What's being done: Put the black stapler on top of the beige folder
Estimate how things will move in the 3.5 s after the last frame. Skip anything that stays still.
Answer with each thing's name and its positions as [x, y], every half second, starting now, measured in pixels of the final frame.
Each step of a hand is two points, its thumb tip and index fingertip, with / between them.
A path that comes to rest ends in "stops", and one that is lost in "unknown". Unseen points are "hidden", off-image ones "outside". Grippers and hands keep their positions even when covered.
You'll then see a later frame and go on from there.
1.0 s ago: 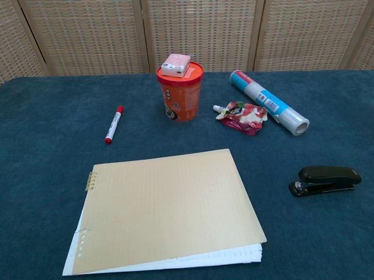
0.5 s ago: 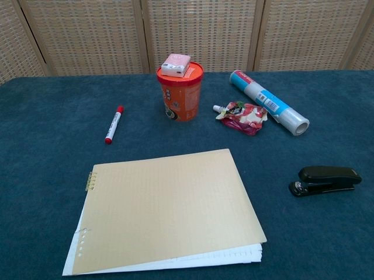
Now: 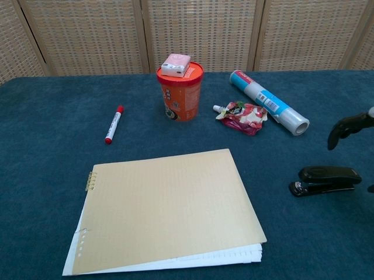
black stapler: [325, 181] [325, 181] [323, 171] [277, 150] [210, 174] [186, 199] [184, 200] [183, 201]
robot hand: [369, 189]/[330, 148] [332, 196]/[307, 169] [322, 186]/[305, 163] [277, 163]/[259, 140] [213, 186]/[193, 164] [198, 202]/[172, 174] [245, 158]/[189, 105] outside

